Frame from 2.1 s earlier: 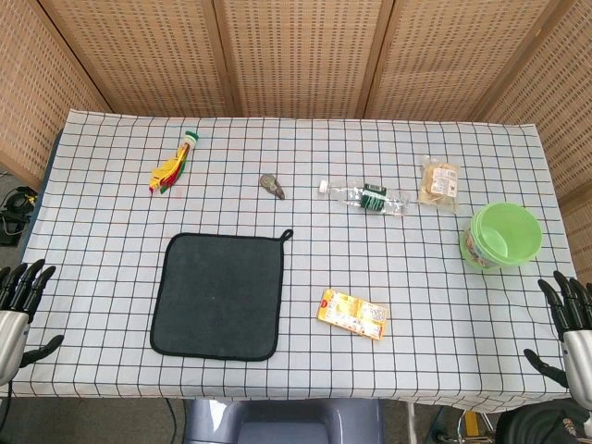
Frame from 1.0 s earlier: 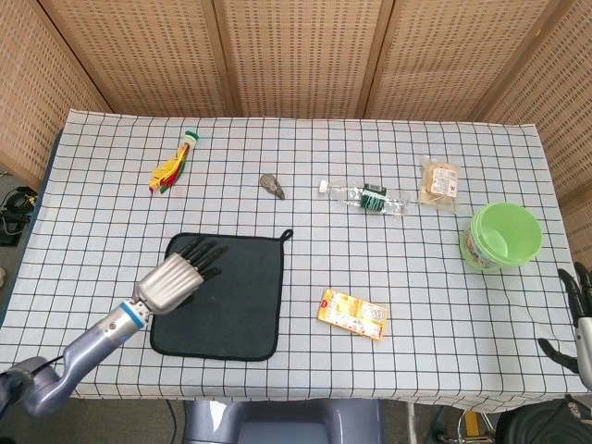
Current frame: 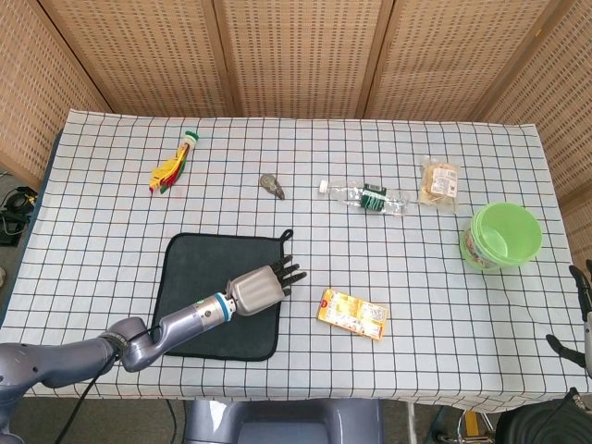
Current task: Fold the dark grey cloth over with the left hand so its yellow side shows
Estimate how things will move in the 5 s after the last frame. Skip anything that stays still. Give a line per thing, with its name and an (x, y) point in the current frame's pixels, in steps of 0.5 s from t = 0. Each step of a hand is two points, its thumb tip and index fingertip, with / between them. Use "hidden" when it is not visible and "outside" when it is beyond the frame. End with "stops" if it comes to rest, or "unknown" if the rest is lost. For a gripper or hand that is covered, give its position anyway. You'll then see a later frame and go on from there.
dark grey and yellow cloth: (220, 295) (220, 295) (220, 295) (219, 295) (215, 295) (206, 294) (198, 294) (194, 294) (190, 293) (186, 292) (185, 292)
left hand: (277, 297)/(290, 293) (285, 296)/(299, 292) (280, 295)/(293, 291) (276, 291)/(288, 288) (261, 288)/(272, 284) (229, 287)/(240, 282) (200, 288)/(210, 283) (183, 288)/(193, 283) (170, 288)/(181, 282) (161, 288)/(171, 281) (156, 290)/(170, 279)
right hand: (548, 337)/(571, 266) (551, 337)/(575, 266) (551, 337)/(576, 266) (550, 337)/(575, 267) (550, 338)/(574, 268) (547, 339)/(571, 269) (545, 340)/(568, 270) (543, 340)/(565, 270) (541, 340)/(562, 271) stops

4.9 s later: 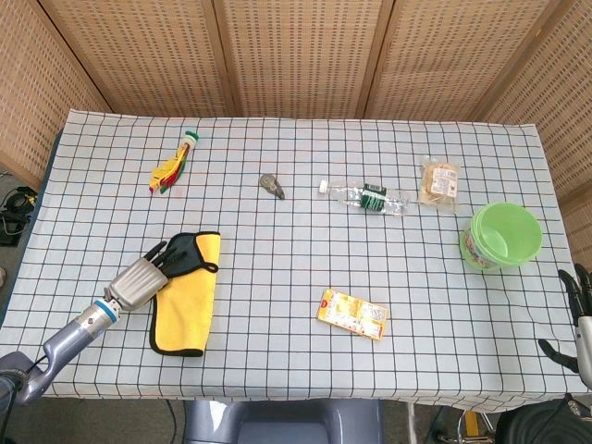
left hand: (157, 288)/(169, 280) (151, 298)/(175, 274) (152, 285)/(177, 246) (169, 295)/(197, 252) (173, 321)/(195, 291) (159, 340)/(173, 325) (155, 349)/(166, 340) (156, 350)/(164, 343) stops

